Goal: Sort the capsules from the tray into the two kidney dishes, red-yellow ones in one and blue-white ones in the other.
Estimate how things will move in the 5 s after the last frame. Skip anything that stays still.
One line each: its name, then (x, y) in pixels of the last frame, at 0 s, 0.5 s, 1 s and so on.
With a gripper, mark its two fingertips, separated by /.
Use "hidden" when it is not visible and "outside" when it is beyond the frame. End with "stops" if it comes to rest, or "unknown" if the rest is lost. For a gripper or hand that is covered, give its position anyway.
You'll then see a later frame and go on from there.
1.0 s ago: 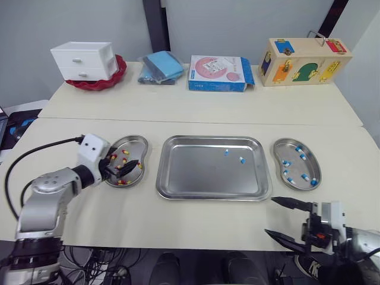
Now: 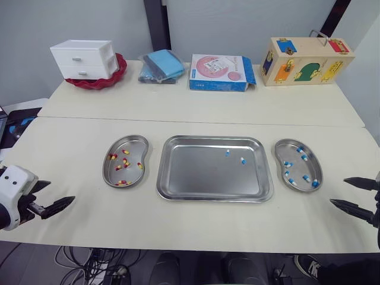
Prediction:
blue-white capsule: (227, 153) (227, 153) (227, 153) (228, 153) hidden hidden hidden (254, 155) (297, 154) (307, 157) (300, 169)
left gripper: (51, 182)/(75, 197) (54, 184)/(77, 200) (122, 188)/(139, 214) (144, 188)/(163, 216) (145, 185)/(167, 214) (144, 184)/(168, 213) (144, 184)/(168, 213) (155, 187)/(175, 223) (167, 193)/(182, 234) (169, 194)/(183, 236) (167, 192)/(183, 232)
right gripper: (343, 180)/(330, 199) (343, 185)/(330, 204) (305, 171)/(294, 193) (253, 158)/(237, 174) (231, 150)/(215, 161) (227, 149)/(216, 157) (225, 151)/(221, 155) (248, 154)/(247, 156) (298, 155)/(297, 157) (309, 158)/(307, 161) (314, 156)/(300, 162)

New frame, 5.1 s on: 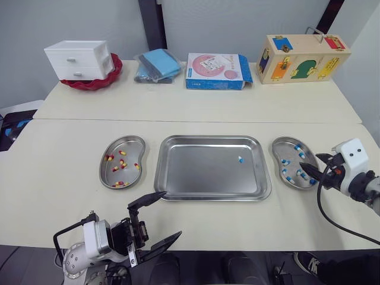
blue-white capsule: (240, 159) (241, 160) (242, 160) (242, 160) (241, 160) (245, 161) (249, 160) (271, 158) (292, 156) (297, 162) (292, 168)
left gripper: (167, 192)/(182, 232) (137, 187)/(155, 220) (107, 183)/(127, 208) (77, 179)/(99, 197) (122, 192)/(140, 218) (155, 196)/(171, 230) (158, 200)/(175, 238) (160, 200)/(175, 239) (161, 201)/(175, 241) (162, 199)/(175, 240) (137, 195)/(152, 230)
right gripper: (315, 155)/(299, 163) (321, 167)/(307, 180) (327, 180)/(315, 198) (332, 192)/(323, 215) (279, 162)/(268, 184) (247, 154)/(232, 167) (250, 157)/(239, 167) (272, 156)/(265, 163) (293, 156)/(291, 159) (306, 155)/(299, 158) (318, 159)/(306, 167)

